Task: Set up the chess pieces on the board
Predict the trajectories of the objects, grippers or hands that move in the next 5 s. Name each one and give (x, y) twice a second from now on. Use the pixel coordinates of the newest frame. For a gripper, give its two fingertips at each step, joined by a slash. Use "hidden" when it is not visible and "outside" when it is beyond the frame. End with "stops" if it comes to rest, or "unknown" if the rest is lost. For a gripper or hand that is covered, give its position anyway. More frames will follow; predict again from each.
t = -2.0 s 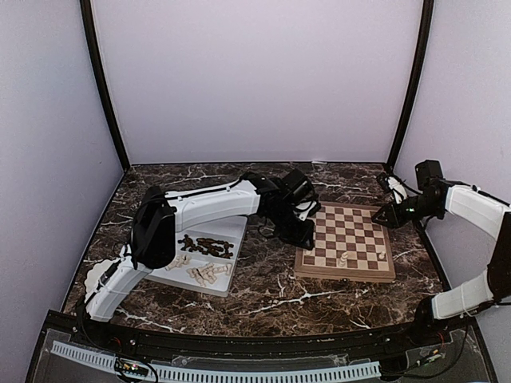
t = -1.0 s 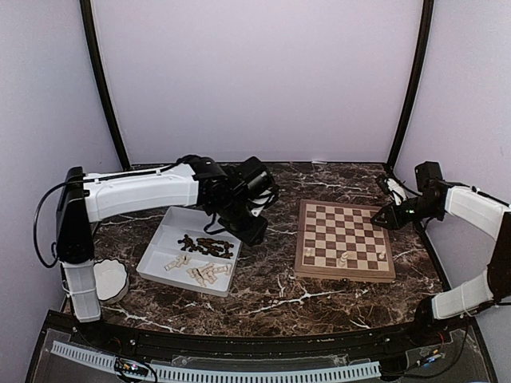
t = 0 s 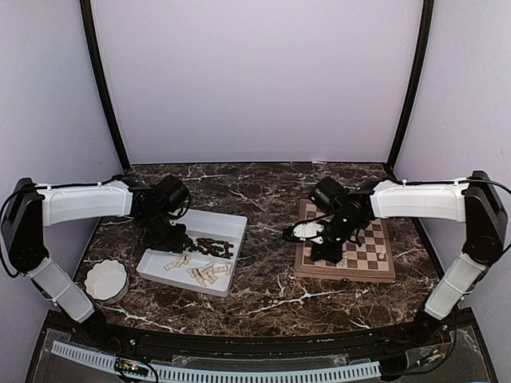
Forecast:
white pawn: (180, 261) (180, 261) (180, 261) (180, 261) (180, 261) hidden hidden hidden (228, 259) (248, 263) hidden
robot's left gripper: (169, 249)/(181, 250) (170, 247)/(182, 248) (171, 248)/(184, 249) (172, 254)/(184, 255) (177, 259)/(187, 260) (175, 265)/(185, 266) (178, 265)/(182, 265) (186, 246)/(189, 247) (222, 256)/(224, 256) (250, 272)/(250, 271) (253, 267)/(253, 266)
robot's right gripper: (313, 259)/(313, 258) (309, 256)/(309, 255) (309, 255)/(309, 255) (316, 244)/(317, 238) (324, 243)/(326, 238) (324, 244)/(325, 238) (323, 245)/(324, 240) (314, 237)/(315, 232) (295, 234)/(294, 226) (265, 256)/(258, 238) (260, 270)/(252, 254)

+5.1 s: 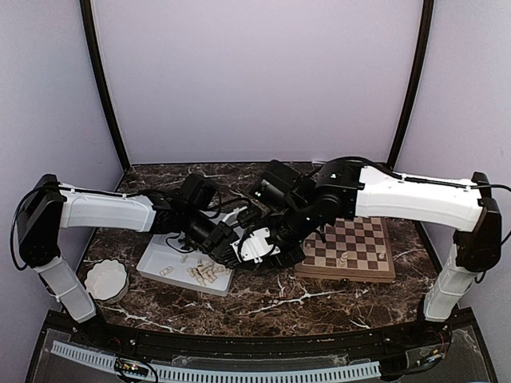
white pawn: hidden hidden (302, 194) (317, 183) (324, 187) (329, 189) hidden hidden hidden (320, 251) (320, 251)
robot's left gripper: (253, 268)/(253, 267) (256, 262)/(256, 261) (276, 201)/(282, 205) (312, 176)/(319, 180) (317, 179)/(319, 180) (326, 208)/(328, 209) (327, 237)/(329, 240) (321, 249)/(323, 251) (322, 249)/(324, 253) (321, 245)/(326, 252) (312, 216)/(320, 224)
robot's right gripper: (260, 270)/(253, 256) (268, 254)/(266, 248) (305, 202)/(305, 199) (313, 193)/(312, 191) (316, 197)/(314, 192) (375, 201)/(379, 198) (378, 207)/(386, 202) stops

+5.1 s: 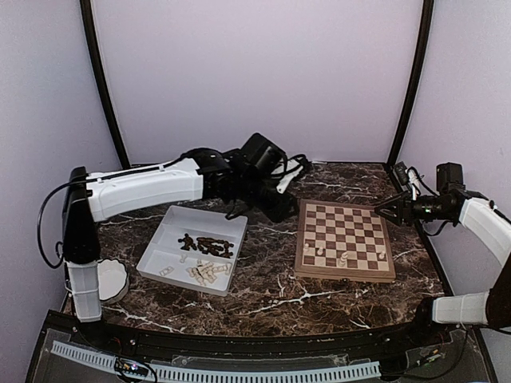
tall white chess piece: (205, 269) (205, 269) (205, 269) (205, 269) (205, 269) (205, 269) (205, 269) (205, 269) (205, 269) (209, 272) (211, 260)
robot's left gripper: (287, 204)/(296, 212) (288, 235)/(288, 236) (300, 239)/(300, 239) (307, 245)/(308, 245) (307, 247)/(307, 247) (269, 218)/(277, 224) (187, 247)/(198, 250) (198, 265)/(204, 267) (202, 264)/(210, 268) (204, 272)/(211, 276) (204, 265)/(208, 267)

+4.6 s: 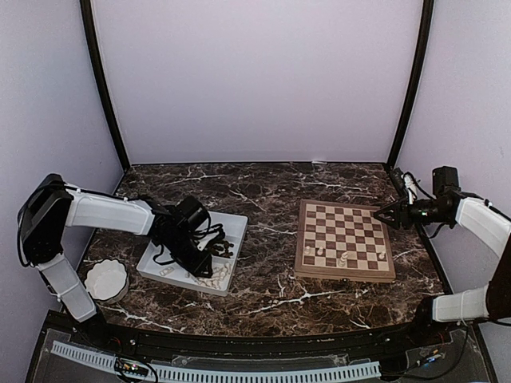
tall white chess piece: (209, 272) (211, 258) (207, 255) (206, 244) (206, 244) (207, 243) (212, 246) (243, 241) (313, 231) (361, 245) (362, 259)
robot's left gripper: (205, 272)/(211, 276) (203, 260)/(208, 263) (201, 257)/(205, 258) (204, 250)/(207, 251) (205, 250)/(208, 251) (206, 249)/(209, 250) (201, 247)/(209, 249) (189, 247)/(199, 246) (198, 233)/(209, 233) (205, 228)/(215, 228) (204, 230)/(214, 230)
robot's right gripper: (375, 215)/(382, 210) (366, 211)/(372, 206) (287, 209)/(289, 203) (225, 236)/(228, 233) (211, 241)/(215, 238) (212, 243)/(215, 241) (213, 242)/(214, 241) (234, 244)/(235, 241) (323, 225)/(324, 221) (364, 244)/(366, 241) (365, 253)/(366, 249)

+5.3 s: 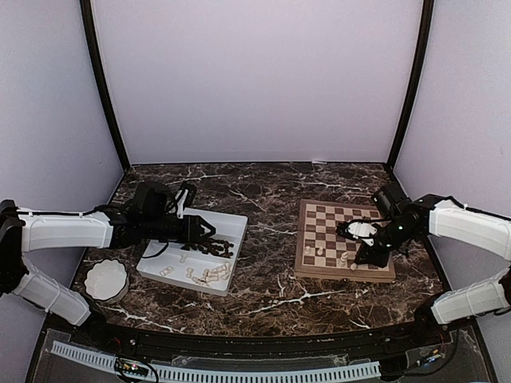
white pawn: (188, 273) (188, 273) (188, 273) (188, 273) (188, 273) (192, 274) (192, 274) (192, 274) (194, 274) (193, 272) (204, 231)
robot's left gripper: (204, 231)/(214, 230) (204, 231)/(214, 231) (204, 231)/(214, 231) (191, 245)/(203, 245) (188, 267)/(198, 267) (192, 258)/(203, 259) (177, 255)/(189, 257) (183, 257)/(195, 259) (192, 268)/(201, 270) (193, 269)/(198, 271) (205, 219)/(209, 219)
robot's right gripper: (357, 261)/(358, 257) (355, 258)/(357, 254) (355, 262)/(358, 252) (363, 214)/(369, 207) (358, 219)/(363, 213) (358, 221)/(363, 215) (358, 224)/(363, 217) (358, 225)/(363, 218) (358, 225)/(363, 219) (357, 226)/(362, 220) (342, 185)/(346, 180)

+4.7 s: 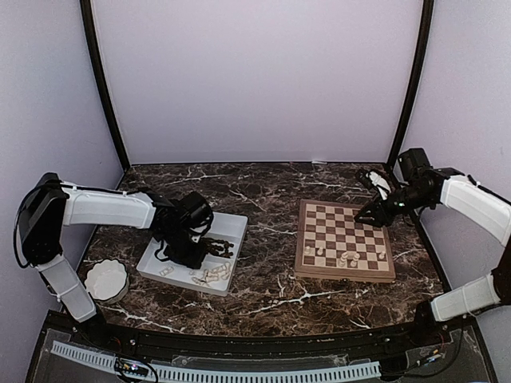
white pawn: (192, 271) (216, 199) (233, 166) (240, 161) (241, 160) (287, 165) (335, 200) (365, 241) (368, 246) (369, 250) (371, 255)
robot's left gripper: (194, 264)/(199, 266) (215, 182)/(219, 179) (232, 156)/(233, 152) (239, 159)/(240, 154) (241, 161)/(241, 156) (214, 186)/(228, 159) (154, 180)/(183, 168) (159, 182)/(185, 174) (164, 184)/(188, 177) (165, 186)/(189, 178) (166, 188)/(190, 181)
robot's right gripper: (356, 219)/(360, 214) (312, 162)/(318, 156) (247, 170)/(254, 158) (239, 172)/(247, 160) (243, 166)/(245, 163) (284, 170)/(286, 167) (349, 211)/(349, 208) (371, 241)/(371, 238) (380, 251)/(380, 248) (380, 256)/(380, 253) (378, 257)/(378, 253)

